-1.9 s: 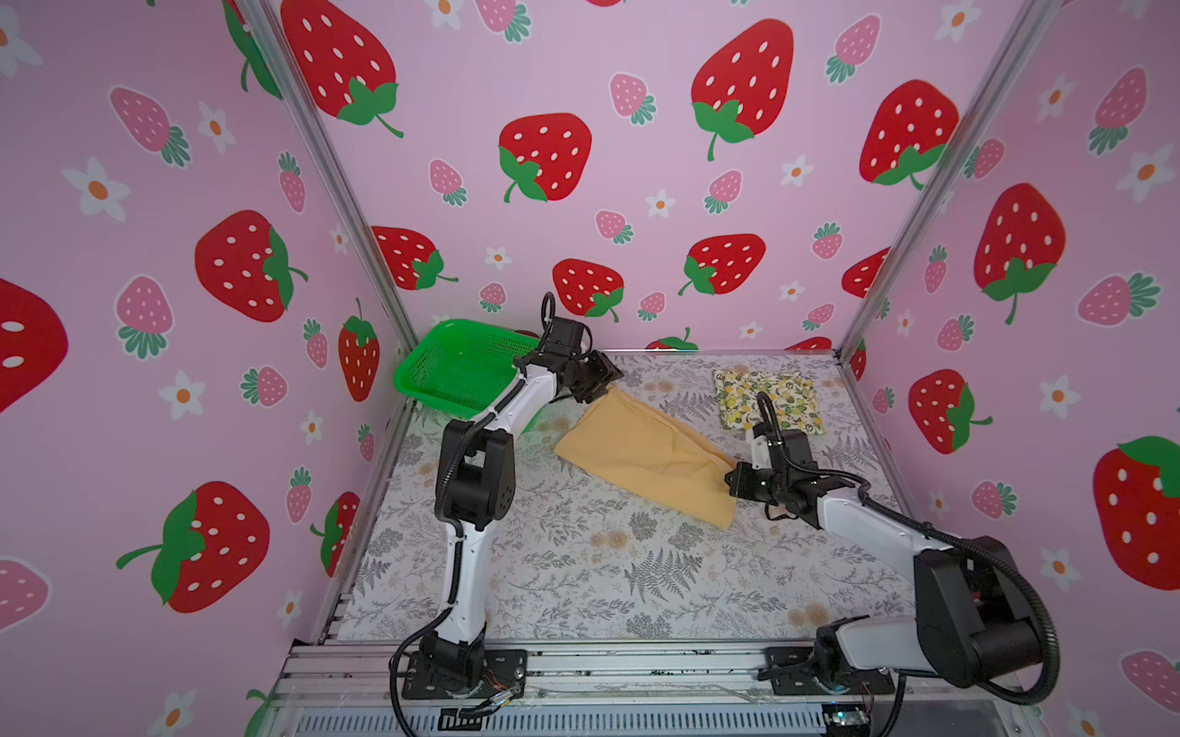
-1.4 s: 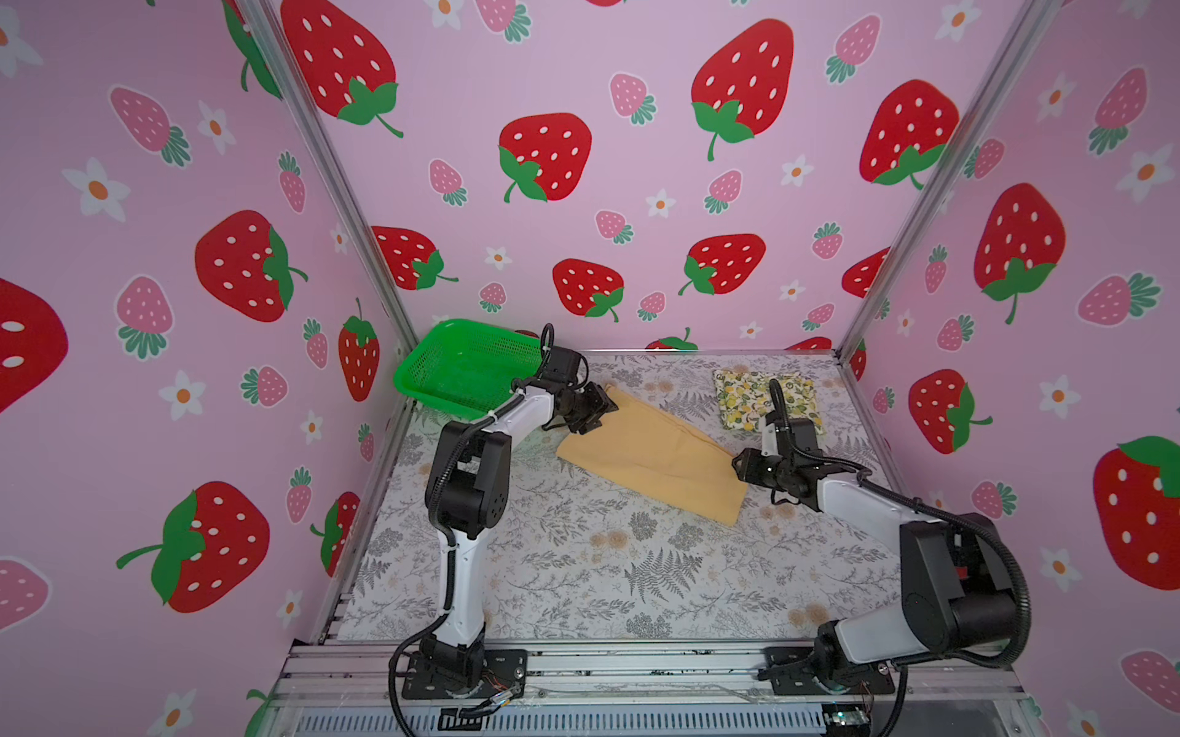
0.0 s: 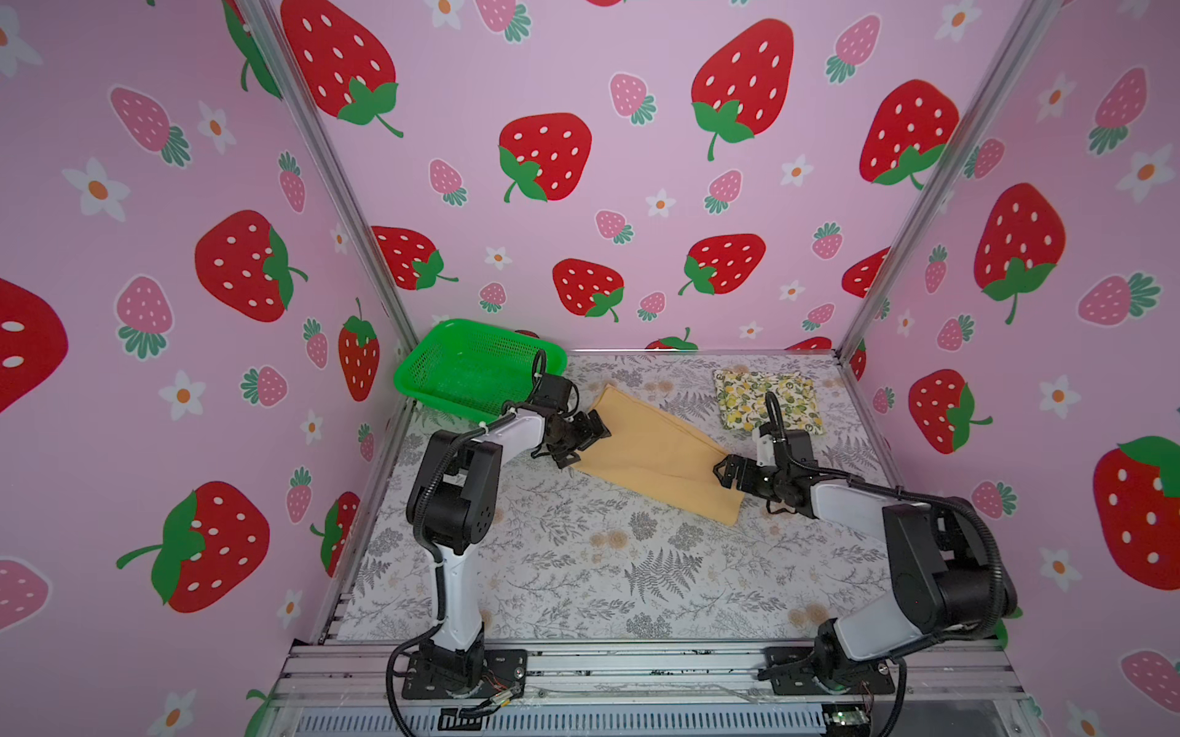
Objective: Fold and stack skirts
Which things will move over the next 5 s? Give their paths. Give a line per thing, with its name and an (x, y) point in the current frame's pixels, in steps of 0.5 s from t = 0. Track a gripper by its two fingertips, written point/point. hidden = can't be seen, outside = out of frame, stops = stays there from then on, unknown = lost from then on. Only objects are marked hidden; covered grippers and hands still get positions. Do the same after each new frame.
orange skirt: (653, 455) (658, 459) (662, 464) (659, 470) (655, 471) (650, 478) (645, 485) stops
robot's left gripper: (583, 454)/(611, 432) (583, 468)/(612, 447) (600, 505)/(632, 487) (578, 494)/(609, 473) (597, 473)/(628, 453) (602, 474)/(631, 454) (593, 485)/(622, 465) (602, 474)/(634, 457) (646, 479)/(678, 464) (686, 504)/(717, 492) (681, 513)/(711, 501)
robot's right gripper: (714, 470)/(748, 480) (709, 448)/(742, 458) (716, 446)/(751, 456) (723, 455)/(760, 463) (709, 479)/(745, 487) (707, 479)/(741, 485) (700, 502)/(734, 506) (694, 471)/(731, 476) (700, 451)/(734, 459) stops

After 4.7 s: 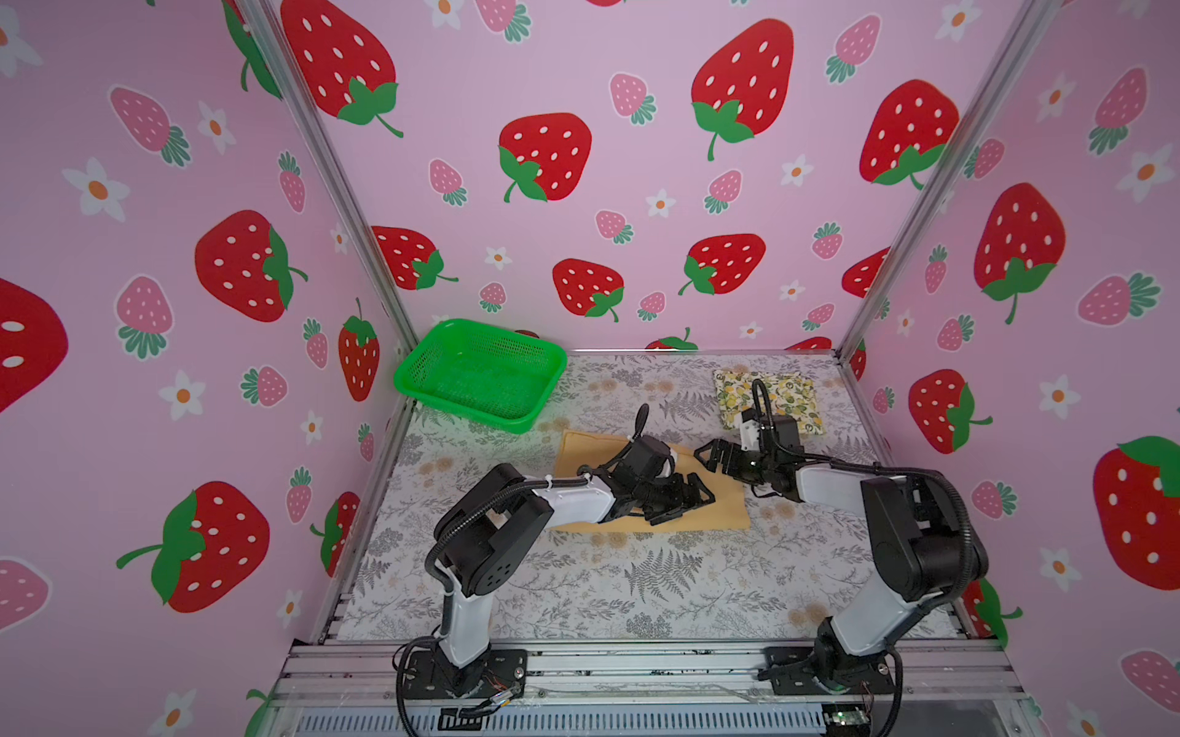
orange skirt: (643, 486) (643, 486) (642, 486) (640, 485) (640, 485) (644, 482) (654, 474) (663, 467) (673, 462) (682, 462) (689, 462)
robot's left gripper: (685, 510)/(715, 498) (675, 512)/(706, 500) (658, 511)/(689, 498) (640, 515)/(670, 500) (640, 515)/(670, 500) (641, 514)/(671, 500) (641, 512)/(671, 498) (662, 482)/(692, 469) (690, 484)/(718, 471) (694, 483)/(721, 469) (713, 482)/(741, 469)
robot's right gripper: (696, 454)/(725, 464) (701, 447)/(731, 457) (711, 454)/(745, 462) (717, 483)/(749, 490) (706, 496)/(734, 500) (713, 495)/(724, 498) (720, 492)/(722, 492) (737, 460)/(740, 460) (743, 459)/(746, 459) (754, 460)/(757, 460) (757, 447)/(760, 447)

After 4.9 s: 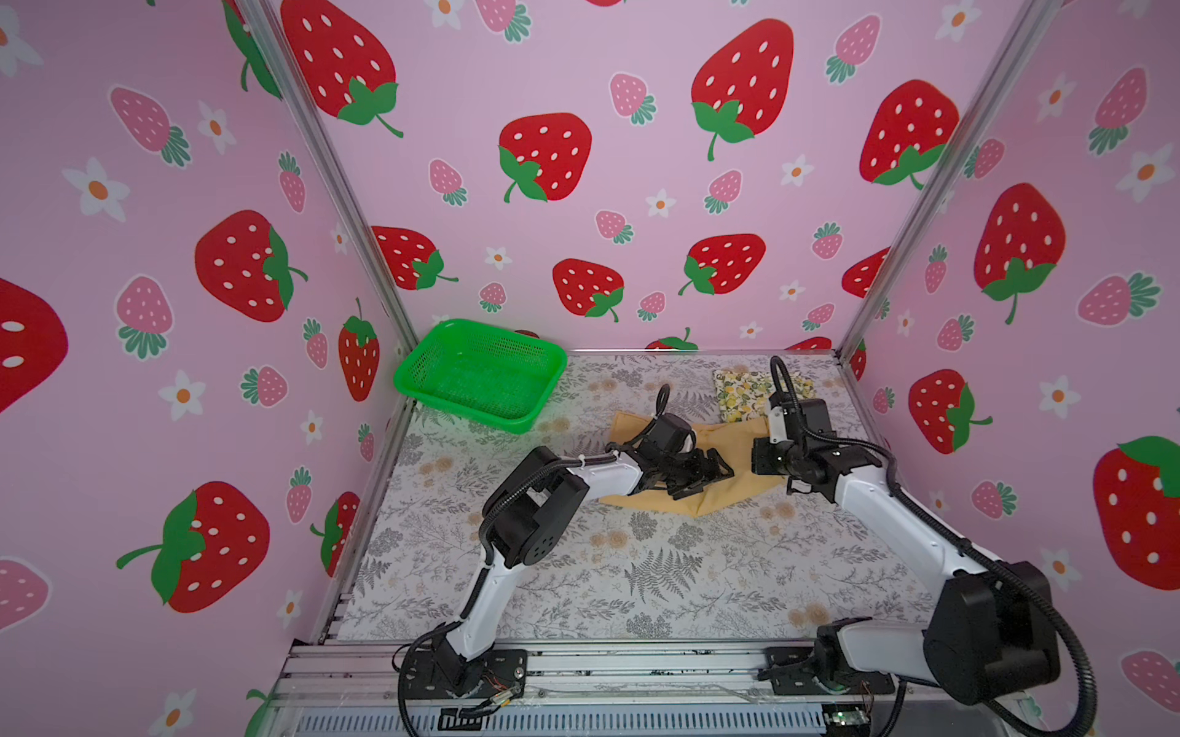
orange skirt: (690, 462) (688, 459) (687, 456) (684, 453) (672, 452) (660, 450) (652, 450) stops
robot's left gripper: (708, 485)/(736, 472) (665, 455)/(690, 438) (630, 477)/(657, 461) (617, 487)/(645, 470) stops
robot's right gripper: (757, 452)/(760, 452) (749, 437)/(752, 437) (747, 436)/(750, 436) (744, 437)/(747, 437) (721, 429)/(723, 429) (687, 426)/(689, 427) (674, 429)/(675, 430) (656, 441)/(659, 443) (646, 434)/(654, 443) (632, 412)/(647, 435) (636, 422)/(657, 441)

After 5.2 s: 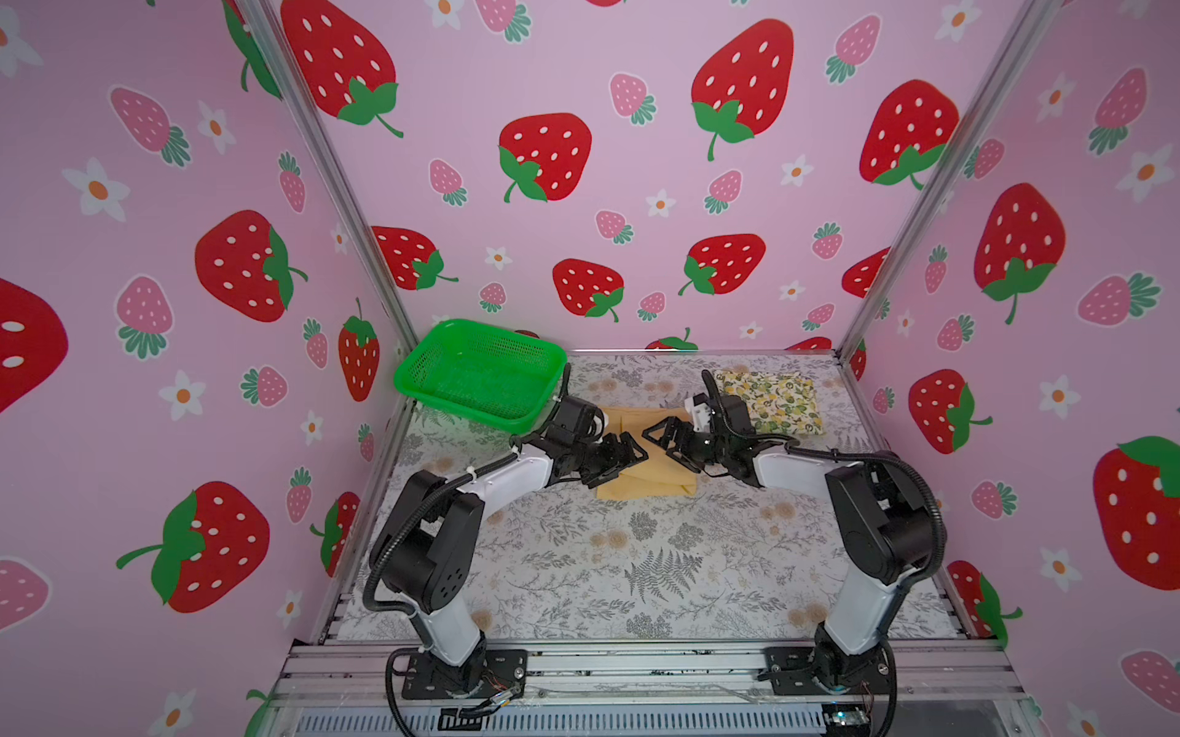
robot's left gripper: (620, 471)/(647, 456) (632, 447)/(656, 427) (645, 445)/(666, 424) (638, 469)/(658, 446) (628, 482)/(649, 460) (617, 469)/(638, 447) (618, 452)/(641, 431) (622, 430)/(645, 409) (605, 489)/(629, 467) (600, 496)/(624, 476) (598, 462)/(624, 443)
robot's right gripper: (643, 434)/(665, 452) (649, 460)/(670, 479) (667, 429)/(688, 445) (668, 405)/(689, 422) (662, 413)/(682, 431) (670, 441)/(690, 459) (637, 489)/(658, 501) (633, 441)/(662, 445) (661, 451)/(695, 457) (666, 471)/(703, 476) (662, 473)/(697, 477)

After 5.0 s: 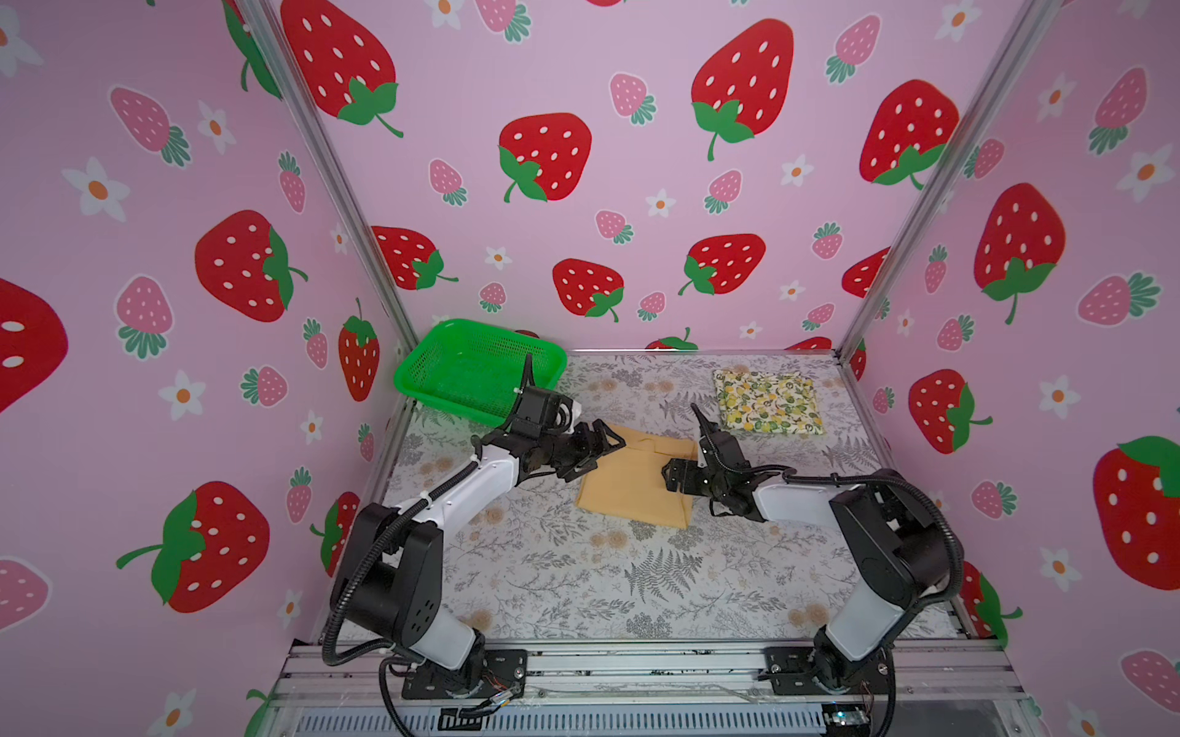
orange skirt: (640, 475) (644, 463) (649, 450) (697, 398) (730, 391) (756, 391) (771, 393) (776, 402) stops
robot's left gripper: (598, 462)/(624, 443) (594, 466)/(620, 446) (591, 461)/(617, 441) (596, 454)/(620, 434) (596, 458)/(620, 438) (596, 460)/(620, 439) (595, 462)/(619, 441) (593, 461)/(619, 441) (557, 450)/(596, 436) (490, 462)/(532, 444) (451, 478)/(491, 457)
robot's right gripper: (662, 473)/(697, 477) (667, 479)/(673, 479) (677, 434)/(680, 434) (719, 374)/(722, 374) (754, 358)/(757, 357) (782, 364)/(785, 364) (801, 370)/(805, 370) (804, 388)/(828, 388) (796, 354)/(842, 360) (752, 392)/(797, 396) (763, 430)/(809, 437)

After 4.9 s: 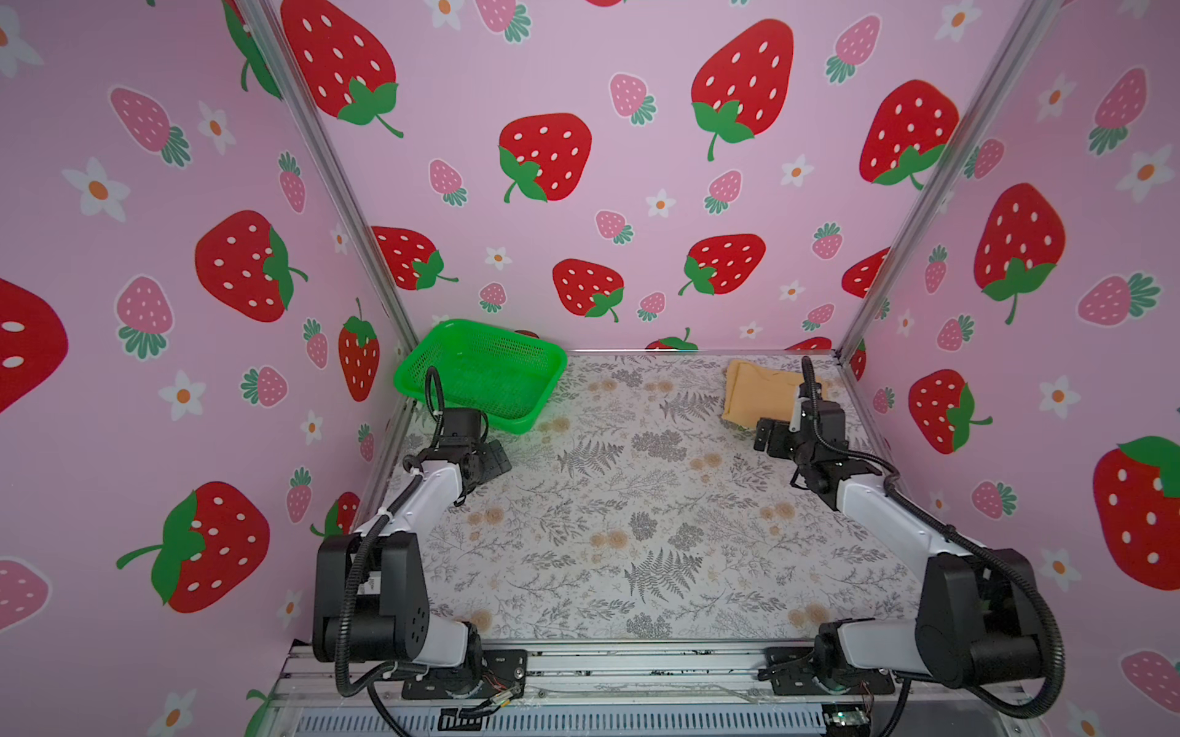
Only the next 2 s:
robot's right gripper: (761, 424)/(806, 431) (772, 453)/(820, 457) stops

